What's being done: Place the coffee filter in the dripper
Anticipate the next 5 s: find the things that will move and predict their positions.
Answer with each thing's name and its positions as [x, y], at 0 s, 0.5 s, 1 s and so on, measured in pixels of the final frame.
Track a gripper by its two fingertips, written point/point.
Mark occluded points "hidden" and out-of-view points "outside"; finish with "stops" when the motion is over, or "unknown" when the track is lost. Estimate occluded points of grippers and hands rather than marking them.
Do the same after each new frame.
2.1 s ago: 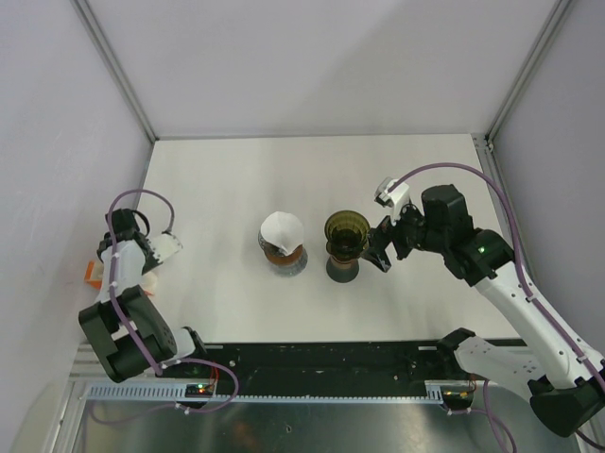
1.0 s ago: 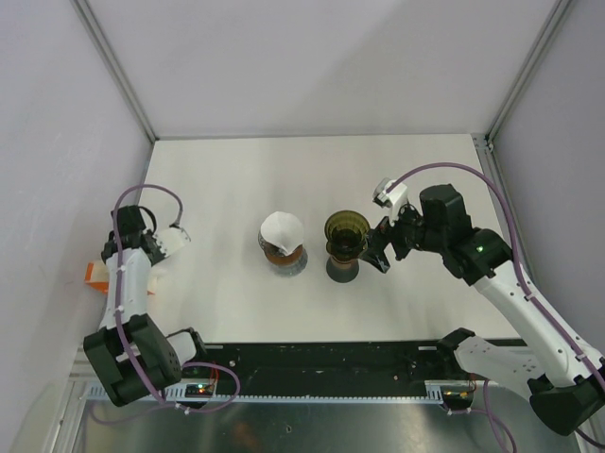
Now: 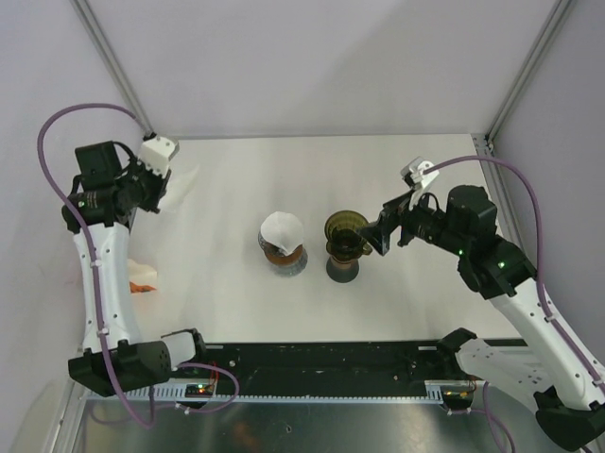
white paper coffee filter: [178, 189] [244, 167] [275, 159] [282, 153] [284, 156] [321, 171] [362, 188] [362, 224] [353, 226] stops
robot's left gripper: [166, 191]/[166, 191] [233, 168]/[233, 168] [260, 158]/[260, 158] [264, 155]/[264, 155] [259, 150]/[259, 150] [264, 151]/[291, 172] [277, 158]/[302, 184] [283, 166]/[306, 193] [284, 171]/[306, 197] [292, 179]/[313, 204] [330, 202]/[342, 223]
robot's right gripper: [358, 227]/[383, 205] [318, 189]/[345, 181] [285, 162]/[309, 161] [281, 154]/[294, 154] [291, 153]/[291, 153] [334, 159]/[334, 159] [372, 188]/[372, 188] [369, 217]/[369, 217] [358, 217]/[358, 217] stops

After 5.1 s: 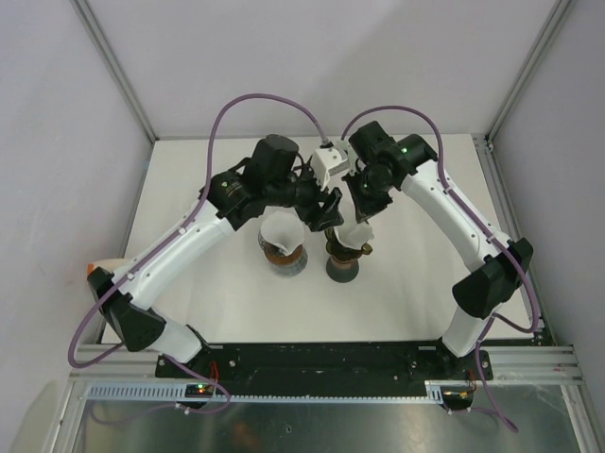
robot's left gripper: [332, 201]/[344, 222] [330, 206]/[338, 218] [328, 209]/[336, 219] [326, 204]/[337, 219] [315, 191]/[331, 212] [269, 170]/[296, 193] [249, 168]/[278, 189] [249, 170]/[279, 191] [251, 171]/[280, 192] stops
robot's right gripper: [359, 220]/[359, 220] [357, 219]/[359, 219] [355, 213]/[368, 209] [355, 200]/[365, 196] [333, 218]/[333, 218] [338, 223]/[338, 223] [346, 233]/[346, 233] [344, 241]/[344, 241] [344, 243]/[344, 243] [343, 235]/[343, 235] [345, 232]/[345, 232]

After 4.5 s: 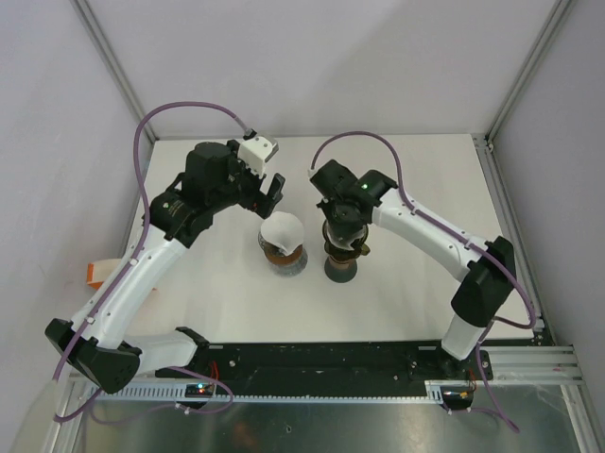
robot's left gripper: [253, 173]/[281, 194] [255, 173]/[282, 195] [277, 187]/[296, 210] [296, 201]/[311, 223] [297, 196]/[317, 216] [314, 204]/[335, 220] [315, 206]/[334, 219] [317, 208]/[331, 218] [320, 213]/[328, 219] [321, 217]/[327, 221] [322, 221]/[325, 223]
robot's right gripper: [343, 235]/[343, 235] [345, 233]/[345, 233] [344, 234]/[344, 234] [337, 225]/[344, 221] [341, 218]/[351, 213] [363, 209]/[378, 205] [361, 211]/[374, 207] [350, 211]/[361, 206] [357, 217]/[360, 216] [363, 221]/[363, 221] [364, 223]/[364, 223]

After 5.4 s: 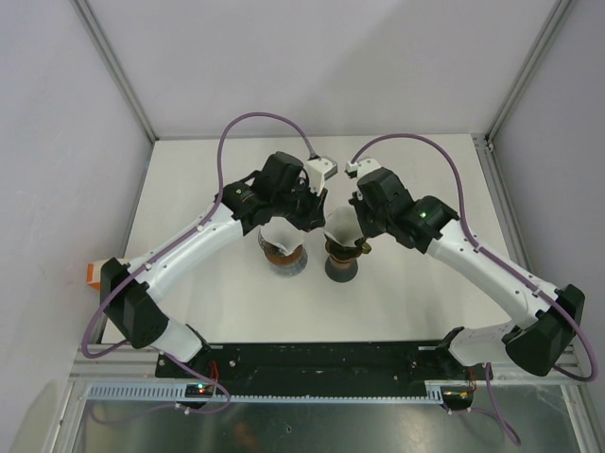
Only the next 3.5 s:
robot's left gripper: [322, 221]/[325, 223] [323, 222]/[325, 223] [319, 219]/[327, 226] [318, 211]/[333, 224] [311, 191]/[335, 212] [198, 142]/[233, 147] [172, 218]/[203, 215] [181, 227]/[211, 224]
robot's right gripper: [364, 221]/[364, 221] [370, 220]/[371, 219] [366, 220]/[368, 220] [360, 218]/[368, 215] [363, 205]/[387, 195] [428, 171]/[465, 175] [439, 216]/[469, 226] [434, 233]/[465, 240]

